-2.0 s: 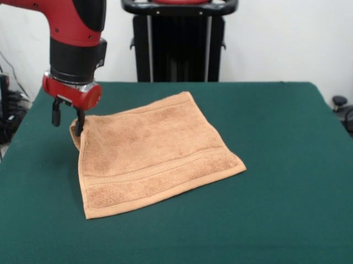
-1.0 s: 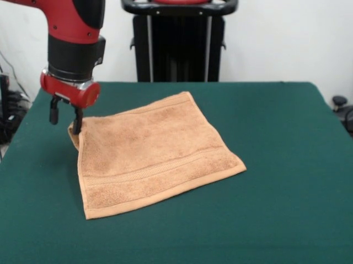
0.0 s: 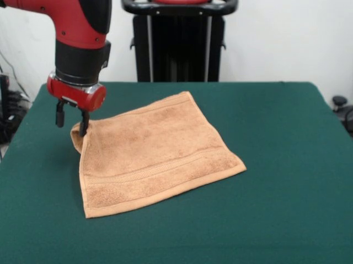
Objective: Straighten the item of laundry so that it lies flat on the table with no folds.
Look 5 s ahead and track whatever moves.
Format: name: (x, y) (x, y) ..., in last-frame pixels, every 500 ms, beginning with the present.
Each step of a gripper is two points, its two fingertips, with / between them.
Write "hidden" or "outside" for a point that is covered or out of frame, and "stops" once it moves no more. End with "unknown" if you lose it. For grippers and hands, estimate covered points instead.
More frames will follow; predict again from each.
orange towel: (152, 153) (152, 153) (152, 153) (151, 153) (150, 153) (150, 153) (150, 152) (151, 149) (153, 146) stops
gripper: (81, 136)/(65, 128) (81, 136)/(65, 128) (81, 136)/(64, 128) (80, 136)/(63, 128) (71, 132)/(68, 131) (71, 132)/(71, 132) (73, 132)/(73, 132) (78, 124)/(78, 124) (94, 119)/(94, 119) (98, 117)/(98, 117) (95, 116)/(95, 116)

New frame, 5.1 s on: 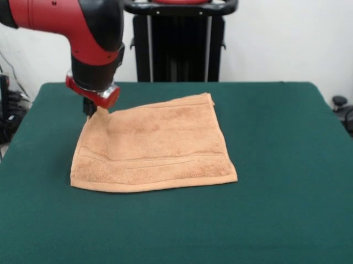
gripper: (92, 117)/(92, 117) (62, 125)/(62, 125) (49, 121)/(49, 121) (46, 125)/(46, 125) (45, 129)/(45, 129) (54, 135)/(54, 135) (72, 143)/(72, 143) (91, 150)/(91, 150) (118, 156)/(118, 156) (127, 158)/(127, 158) (126, 158)/(126, 158)

